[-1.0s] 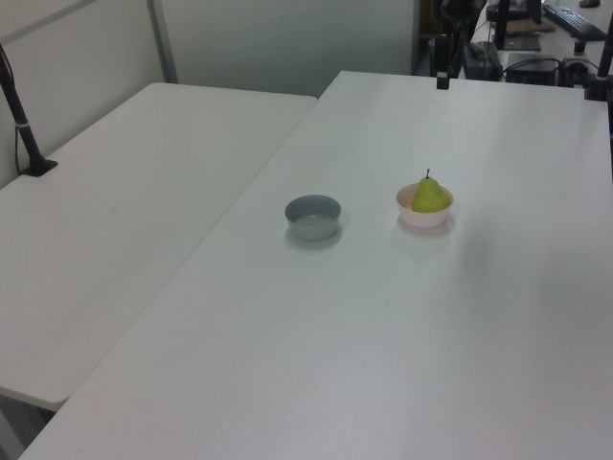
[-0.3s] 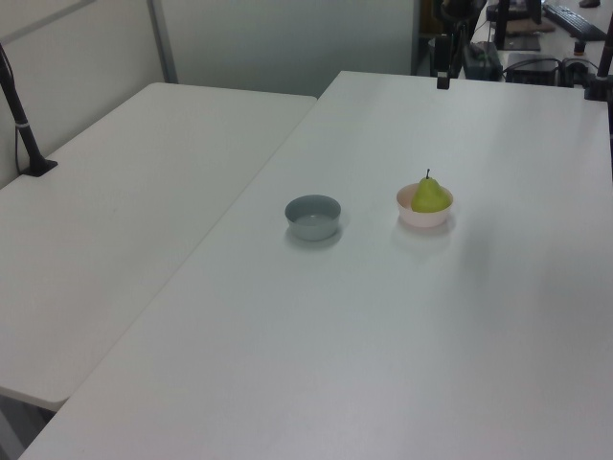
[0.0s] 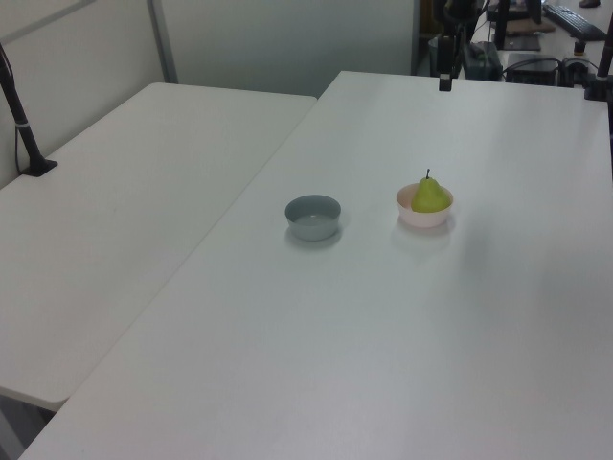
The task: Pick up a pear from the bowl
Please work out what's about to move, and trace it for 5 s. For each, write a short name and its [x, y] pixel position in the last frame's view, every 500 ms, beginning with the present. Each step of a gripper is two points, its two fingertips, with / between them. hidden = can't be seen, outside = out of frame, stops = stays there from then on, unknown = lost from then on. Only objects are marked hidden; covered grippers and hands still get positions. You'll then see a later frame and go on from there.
green pear: [430, 197] [430, 197] [430, 197] [430, 197] [430, 198] [429, 199] [426, 197] [422, 166] [426, 135] [439, 112] [437, 122]
gripper: [454, 71]/[445, 90] [450, 104]/[450, 124] [446, 137]/[446, 159] [441, 166]/[443, 189] [430, 182]/[430, 206] [429, 192]/[429, 213] [428, 193]/[428, 212] [421, 161]/[418, 178] [426, 126]/[422, 141] [444, 107]/[436, 120] [440, 117]/[433, 131]

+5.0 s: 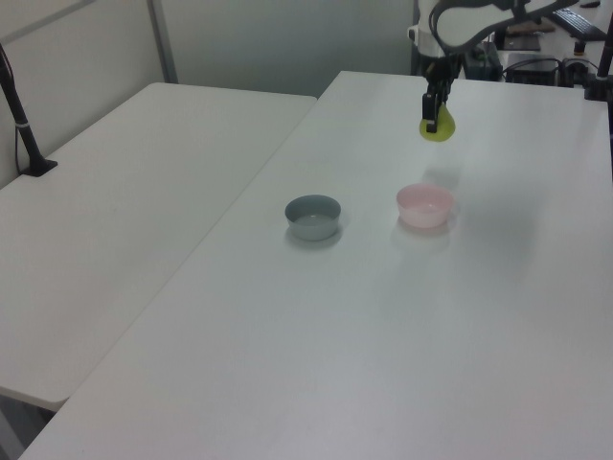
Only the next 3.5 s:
green pear: [437, 124] [432, 144] [429, 151] stops
gripper: [440, 118]/[432, 133] [434, 139]/[427, 154] [433, 143]/[424, 159] [430, 128]/[419, 147] [432, 96]/[420, 115] [443, 78]/[433, 98] [452, 74]/[441, 94] [455, 68]/[444, 88]

